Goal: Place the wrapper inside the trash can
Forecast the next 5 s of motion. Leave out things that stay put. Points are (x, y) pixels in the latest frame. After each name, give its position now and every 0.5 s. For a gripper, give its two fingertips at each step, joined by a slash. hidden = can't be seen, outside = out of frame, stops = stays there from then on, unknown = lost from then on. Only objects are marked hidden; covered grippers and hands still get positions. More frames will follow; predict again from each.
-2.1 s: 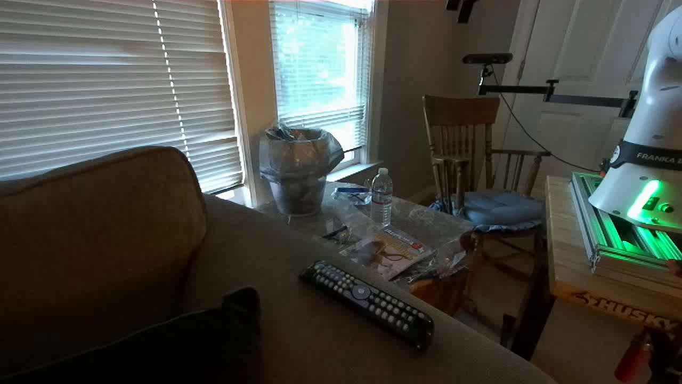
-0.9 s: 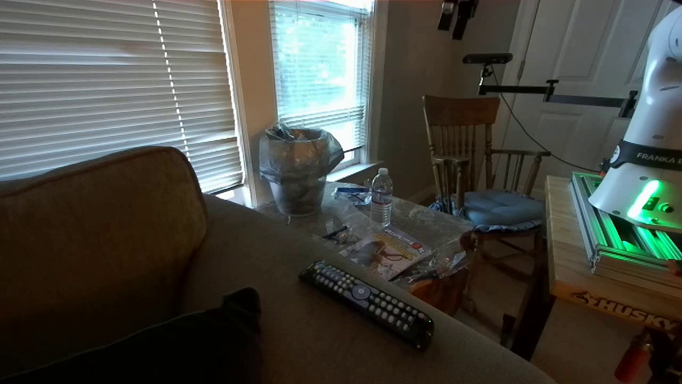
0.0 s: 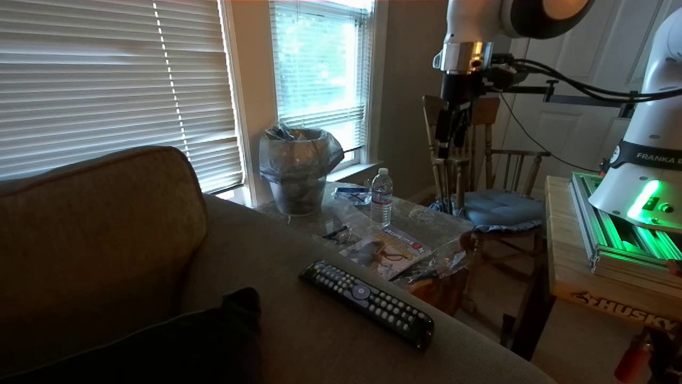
gripper: (456, 146)/(442, 156) (450, 179)/(438, 189) (452, 188)/(443, 201) (453, 189)/(444, 204) (464, 213)/(455, 228) (465, 232)/(457, 246) (455, 238)/(449, 252) (454, 251)/(451, 263) (454, 261)/(453, 264) (452, 261)/(452, 261) (468, 249)/(468, 250)

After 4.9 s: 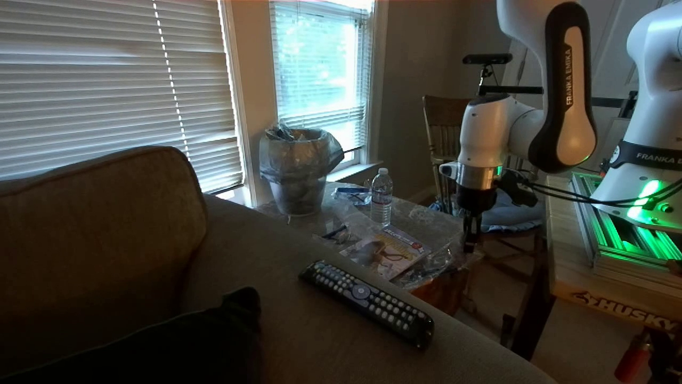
clear plastic wrapper: (440, 266) (441, 257) (440, 236) (443, 209) (413, 159) (387, 127) (380, 114) (368, 106) (357, 103) (350, 100) (349, 96)
gripper: (467, 251)/(467, 251) (470, 234)/(470, 235) (467, 215)/(467, 215) (470, 197)/(470, 197) (445, 158)/(445, 158) (415, 132)/(415, 132) (404, 119)/(404, 119) (390, 111)/(390, 111) (375, 109)/(374, 109) stops

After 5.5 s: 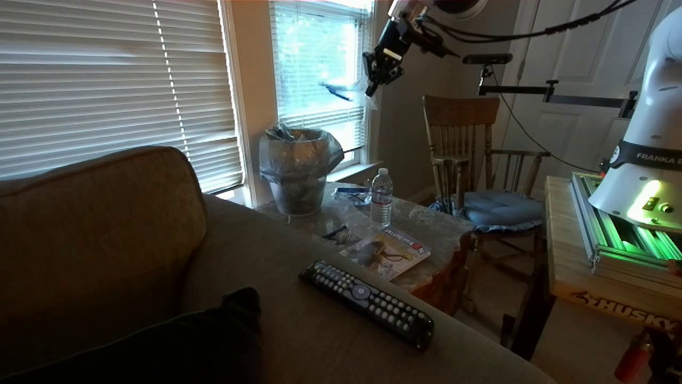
clear plastic wrapper: (348, 93) (312, 56) (304, 68) (311, 89) (313, 104) (306, 116) (297, 125) (293, 130) (296, 133) (295, 134) (290, 132)
gripper: (368, 95)/(367, 95) (335, 59)/(334, 59) (326, 73)/(326, 73) (330, 93)/(330, 93) (331, 107)/(331, 107) (324, 118)/(324, 118) (316, 126)/(316, 126) (315, 130)/(315, 130) (319, 135)/(319, 135) (318, 137)/(318, 137) (308, 139)/(307, 139)

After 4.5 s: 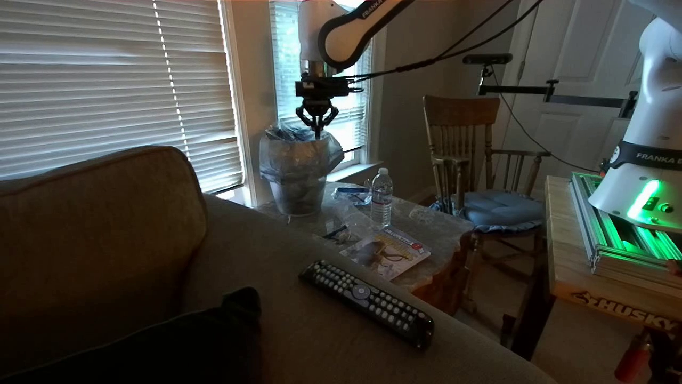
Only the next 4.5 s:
gripper: (318, 137)/(318, 137) (307, 140)/(307, 139) (304, 149)/(303, 149) (305, 149)/(299, 149) (309, 133)/(289, 133) (317, 127)/(290, 130) (321, 132)/(296, 138) (327, 128)/(305, 137) (345, 117)/(324, 125) (362, 116)/(338, 121)

